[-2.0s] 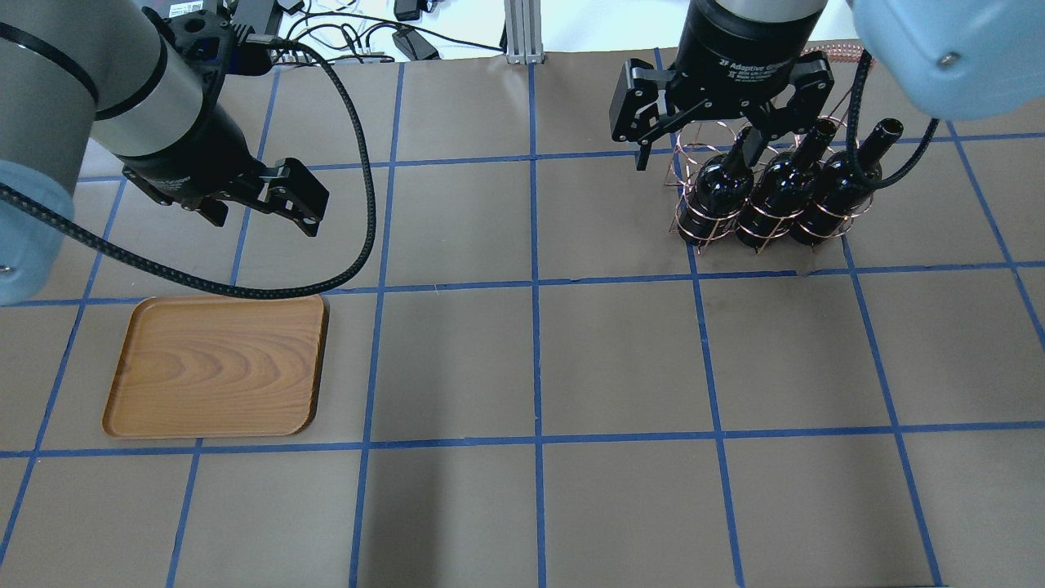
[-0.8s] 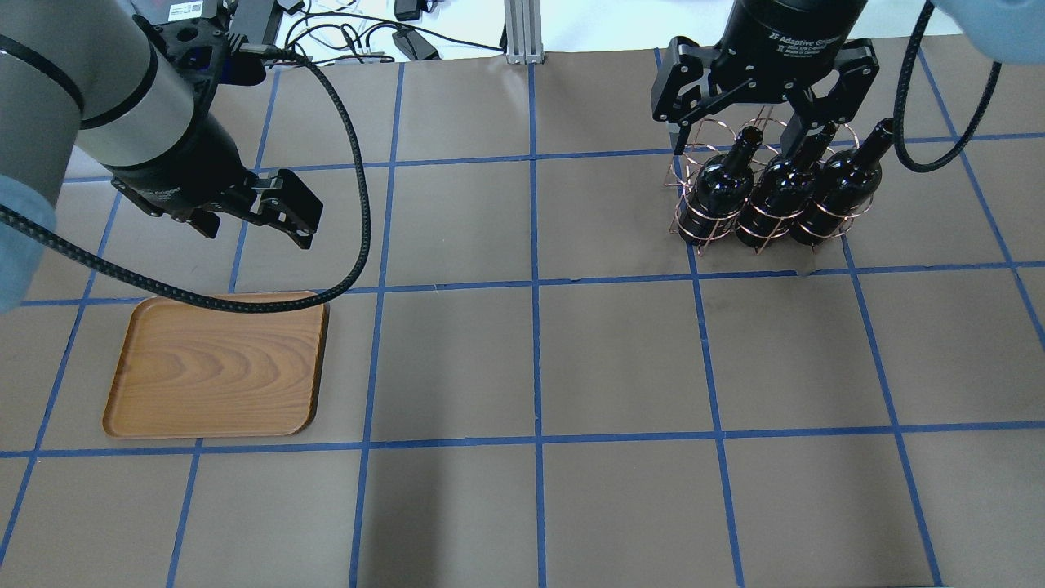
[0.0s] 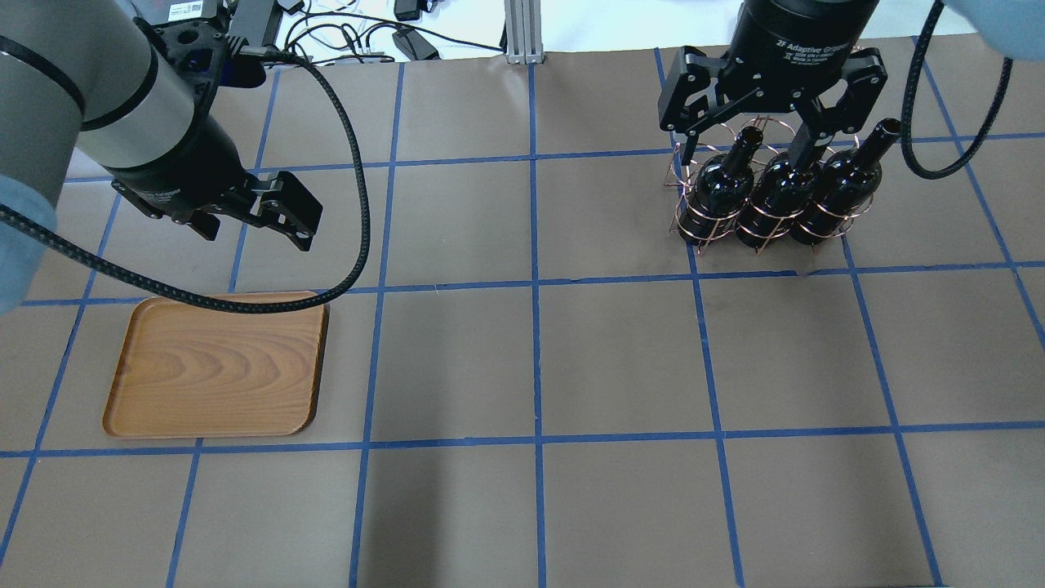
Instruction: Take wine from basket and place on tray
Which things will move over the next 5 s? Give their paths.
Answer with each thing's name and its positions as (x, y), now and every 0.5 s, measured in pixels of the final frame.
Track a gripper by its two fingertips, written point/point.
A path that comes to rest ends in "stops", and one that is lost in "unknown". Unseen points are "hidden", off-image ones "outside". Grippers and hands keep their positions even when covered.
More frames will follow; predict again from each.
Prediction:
dark wine bottle: (784, 189) (784, 189) (784, 189) (784, 189) (784, 189) (784, 189) (786, 182) (803, 165) (815, 167) (676, 239) (515, 282)
robot's left gripper: (219, 232)/(305, 241) (219, 232)/(305, 241) (219, 232)/(305, 241) (219, 232)/(305, 242) (220, 234)/(306, 243) (221, 234)/(307, 244) (221, 234)/(306, 244) (221, 234)/(307, 243) (193, 223)/(280, 229) (121, 209)/(210, 211) (38, 216)/(126, 221)
robot's right gripper: (688, 158)/(789, 161) (686, 157)/(786, 160) (709, 138)/(808, 143) (787, 118)/(872, 124) (787, 137)/(860, 138) (783, 148)/(841, 147) (797, 152)/(822, 152) (821, 104)/(850, 103) (856, 102)/(891, 101) (672, 190)/(705, 193) (494, 246)/(522, 253)

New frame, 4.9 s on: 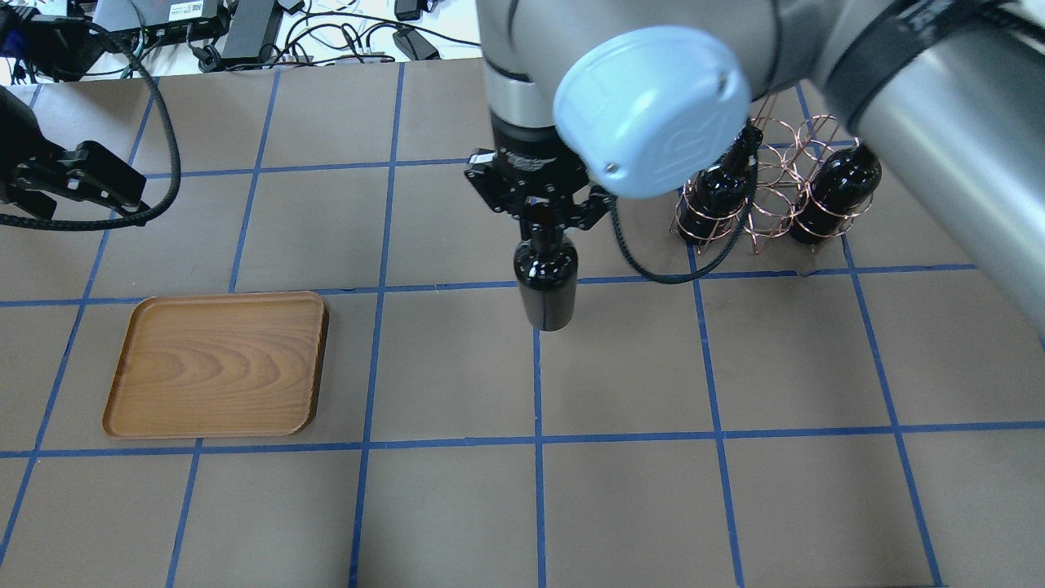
dark wine bottle: (545, 278) (427, 294) (382, 304) stops
robot's left gripper: (56, 212)/(143, 216) (22, 229)/(109, 233) (19, 234)/(106, 238) (20, 236)/(105, 239) (25, 237)/(110, 241) (82, 228)/(167, 231) (217, 231)/(300, 238) (292, 242)/(366, 251) (313, 253)/(381, 263) (325, 271)/(382, 280) (330, 277)/(379, 284)
robot's right gripper: (533, 233)/(562, 239) (403, 252)/(427, 263) (354, 267)/(377, 278) (342, 279)/(369, 291) (331, 260)/(386, 283) (433, 191)/(515, 212) (640, 184)/(735, 188) (699, 198)/(797, 194) (698, 185)/(796, 181) stops

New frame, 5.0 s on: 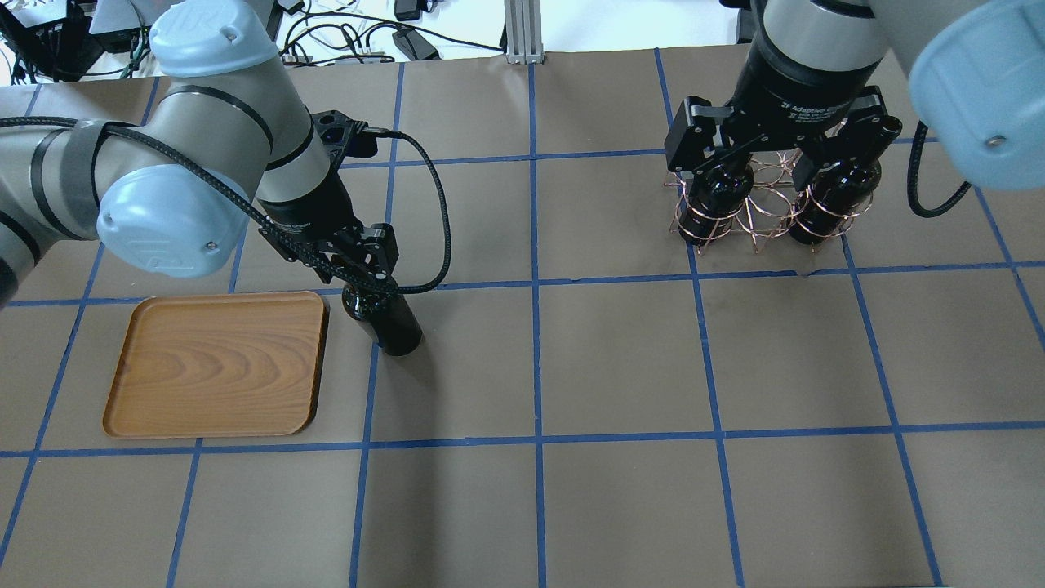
dark wine bottle: (380, 307) (380, 307) (380, 307) (379, 306) (372, 300) (312, 272) (212, 288) (178, 315) (169, 332) stops
robot's left gripper: (330, 277)/(379, 283) (333, 276)/(379, 282) (338, 278)/(376, 283) (345, 284)/(368, 287) (336, 276)/(360, 279) (269, 242)/(294, 245) (152, 249)/(176, 254) (105, 291)/(127, 295) (104, 299)/(125, 303) (99, 298)/(129, 303) (77, 278)/(147, 281)

